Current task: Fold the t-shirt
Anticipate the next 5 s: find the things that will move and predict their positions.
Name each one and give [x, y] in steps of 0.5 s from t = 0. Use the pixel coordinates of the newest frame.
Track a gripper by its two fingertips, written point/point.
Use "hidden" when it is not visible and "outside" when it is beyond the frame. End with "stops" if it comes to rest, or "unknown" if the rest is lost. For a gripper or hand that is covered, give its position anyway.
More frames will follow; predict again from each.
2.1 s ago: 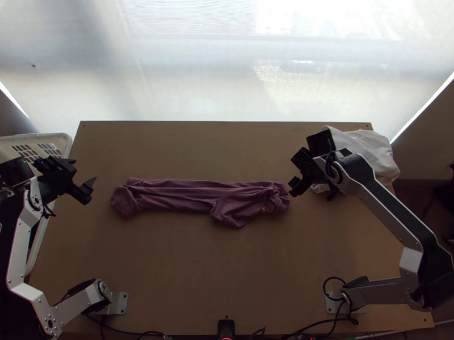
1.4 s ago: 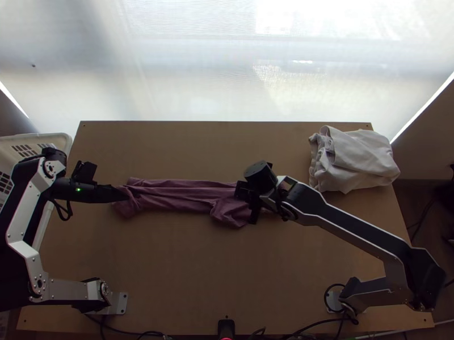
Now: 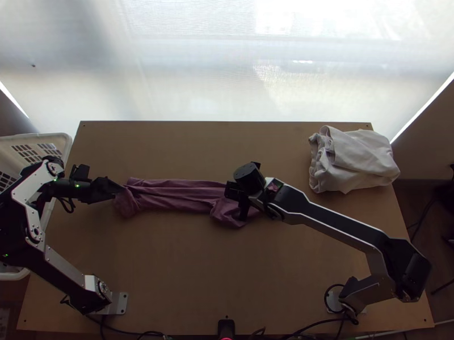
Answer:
purple t-shirt: [201, 199] [201, 199] [202, 199] [202, 199] [206, 199] [205, 197] [198, 197] [190, 198] [205, 198] [222, 200] [228, 202]
robot's left gripper: [114, 197]/[125, 190] [113, 196]/[124, 189] [123, 196]/[132, 189] [134, 194]/[143, 187] [144, 195]/[146, 193] [142, 184]/[143, 183] [124, 186]/[125, 186] [124, 185]/[124, 185] [166, 180]/[166, 180] [211, 181]/[212, 181] [243, 192]/[243, 192]
robot's right gripper: [235, 185]/[235, 185] [236, 185]/[236, 185] [239, 192]/[239, 192] [239, 194]/[239, 194] [238, 193]/[238, 193] [236, 195]/[236, 195] [231, 196]/[231, 196] [224, 194]/[224, 194] [246, 182]/[246, 182] [280, 176]/[280, 176] [295, 181]/[295, 181]

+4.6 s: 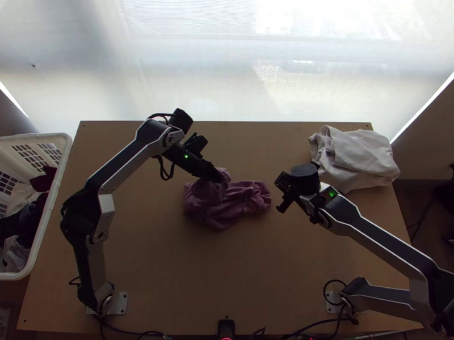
purple t-shirt: [225, 200] [228, 203] [231, 205] [234, 206] [236, 208] stops
robot's left gripper: [219, 183]/[220, 183] [246, 193]/[247, 193] [247, 193]/[260, 198] [249, 187]/[263, 192] [217, 172]/[229, 180] [203, 201]/[212, 215] [204, 203]/[207, 207] [202, 204]/[203, 205] [201, 206]/[202, 207] [192, 200]/[198, 209] [167, 184]/[183, 197]
robot's right gripper: [285, 176]/[285, 176] [296, 182]/[296, 182] [298, 184]/[298, 184] [297, 184]/[297, 184] [285, 187]/[285, 187] [255, 199]/[255, 199] [243, 211]/[243, 211] [257, 202]/[257, 202] [269, 176]/[269, 176] [281, 163]/[281, 163] [263, 183]/[272, 169]

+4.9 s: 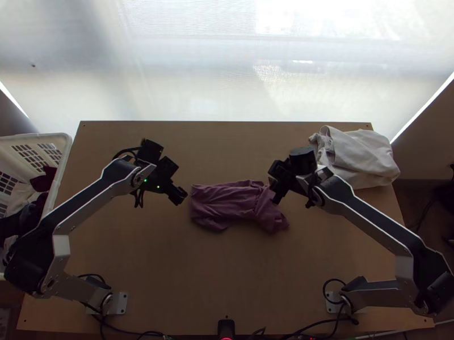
purple t-shirt: [238, 205] [238, 205] [238, 205] [238, 205] [238, 205] [238, 205] [239, 205] [239, 204] [241, 202] [240, 192] [237, 174]
robot's left gripper: [172, 184]/[188, 198] [153, 184]/[171, 198] [134, 183]/[154, 195] [122, 185]/[144, 196] [118, 185]/[140, 196] [116, 188]/[138, 199] [112, 189]/[135, 200] [108, 190]/[130, 201] [103, 189]/[126, 200] [99, 186]/[122, 196] [96, 183]/[120, 193]
robot's right gripper: [268, 178]/[274, 167] [244, 207]/[255, 183] [222, 226]/[230, 201] [202, 225]/[211, 201] [193, 232]/[200, 208] [193, 225]/[200, 203] [200, 214]/[205, 194] [202, 208]/[206, 194] [204, 195]/[204, 194] [209, 172]/[210, 171] [219, 146]/[219, 145]

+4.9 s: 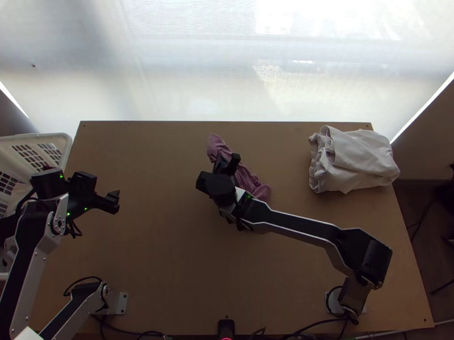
purple t-shirt: [238, 180] [236, 151] [257, 139] [282, 128] [312, 123] [326, 123] [340, 133] [346, 145] [347, 152] [348, 155] [348, 157]
robot's left gripper: [96, 183]/[120, 193] [96, 185]/[120, 194] [91, 185]/[117, 195] [87, 187]/[114, 197] [86, 187]/[112, 196] [88, 185]/[114, 194] [90, 185]/[116, 195] [95, 186]/[120, 197] [99, 187]/[123, 199] [99, 189]/[124, 201] [96, 192]/[121, 204]
robot's right gripper: [217, 154]/[217, 153] [231, 122]/[232, 121] [256, 103]/[257, 102] [290, 97]/[291, 96] [318, 90]/[319, 90] [345, 93]/[347, 92] [375, 108]/[377, 108] [386, 134]/[387, 133] [392, 149]/[393, 149] [375, 160]/[392, 156] [369, 166]/[396, 157]

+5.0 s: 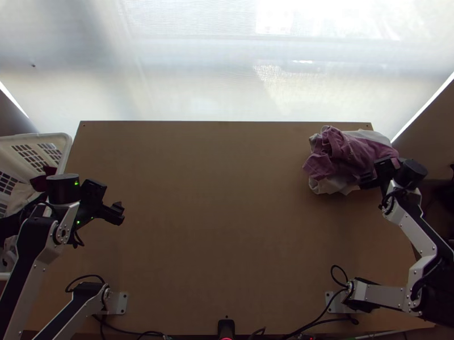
purple t-shirt: [348, 157] [348, 158] [348, 158] [346, 161] [342, 165] stops
robot's left gripper: [96, 192]/[121, 204] [92, 193]/[118, 205] [86, 201]/[113, 212] [81, 204]/[108, 214] [78, 200]/[106, 210] [75, 203]/[104, 212] [63, 210]/[96, 214] [91, 198]/[121, 205] [106, 206]/[133, 215] stops
robot's right gripper: [369, 166]/[396, 157] [403, 154]/[426, 150] [368, 142]/[368, 142] [333, 157]/[333, 157] [319, 165]/[335, 154] [344, 143]/[375, 130] [358, 167]/[395, 162] [344, 196]/[378, 193] [323, 213]/[352, 203] [314, 219]/[341, 205] [314, 219]/[341, 206]

